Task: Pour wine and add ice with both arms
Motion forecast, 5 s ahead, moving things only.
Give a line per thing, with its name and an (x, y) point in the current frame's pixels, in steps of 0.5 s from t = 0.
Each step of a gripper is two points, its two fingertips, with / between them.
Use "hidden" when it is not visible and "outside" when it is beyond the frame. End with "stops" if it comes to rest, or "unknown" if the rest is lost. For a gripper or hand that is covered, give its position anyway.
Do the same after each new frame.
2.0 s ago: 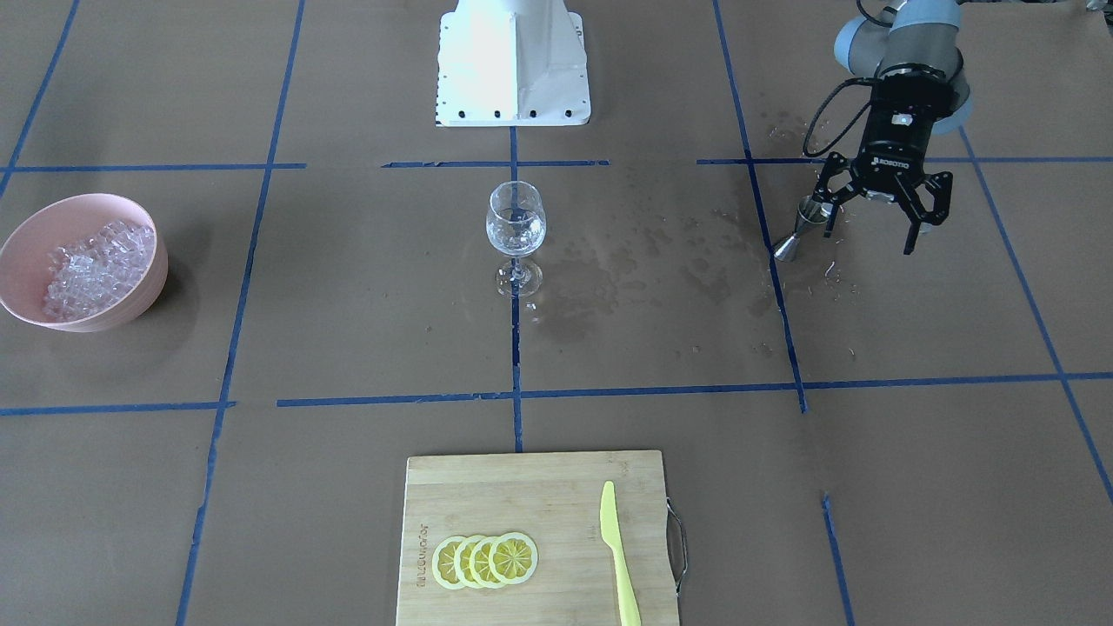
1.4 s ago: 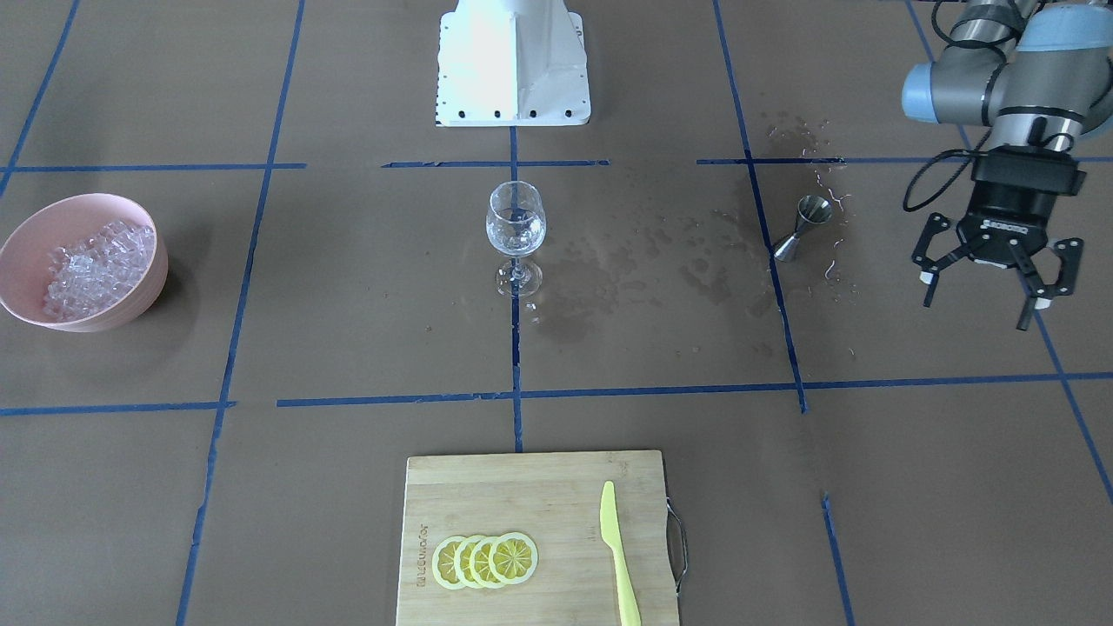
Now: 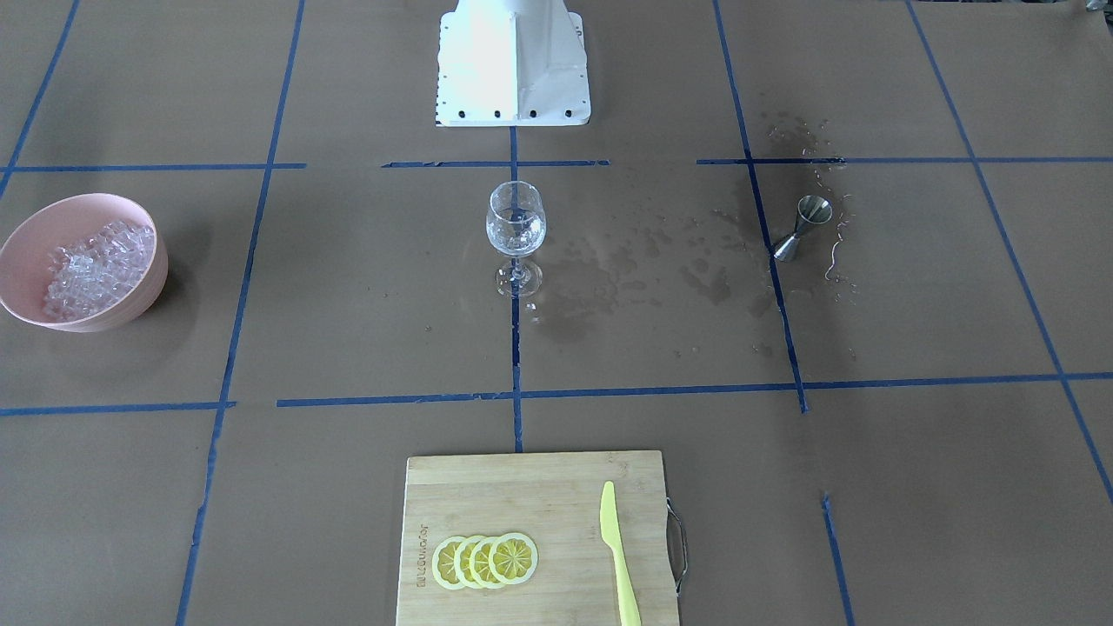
clear ice cube: (87, 261) (87, 261) (87, 261) (87, 261) (87, 261) (87, 261) (87, 261) (87, 261) (92, 256) (110, 237) (230, 216)
robot's right gripper: outside outside (68, 253)/outside (106, 261)/(38, 276) (100, 269)/(44, 281) (111, 270)/(60, 281) (110, 273)/(80, 280) (104, 276)/(88, 280) (107, 264)/(93, 269) (130, 247)/(114, 251) (245, 230)/(228, 235)

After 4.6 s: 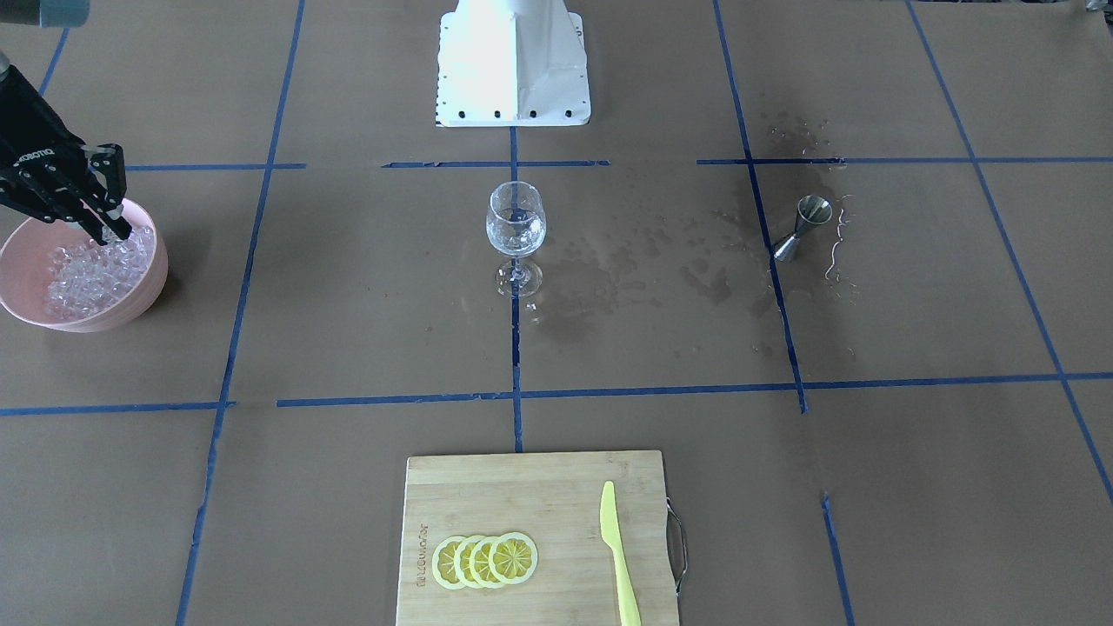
clear ice cube: (113, 235) (250, 213) (395, 195) (458, 201) (489, 217) (515, 231) stops
robot's right gripper: (139, 247)/(123, 252) (270, 225)/(253, 230) (424, 201)/(407, 204) (509, 202)/(493, 204) (525, 201)/(507, 203) (546, 191)/(493, 197) (531, 199)/(458, 206) (392, 242)/(309, 255) (130, 271)/(33, 296) outside outside

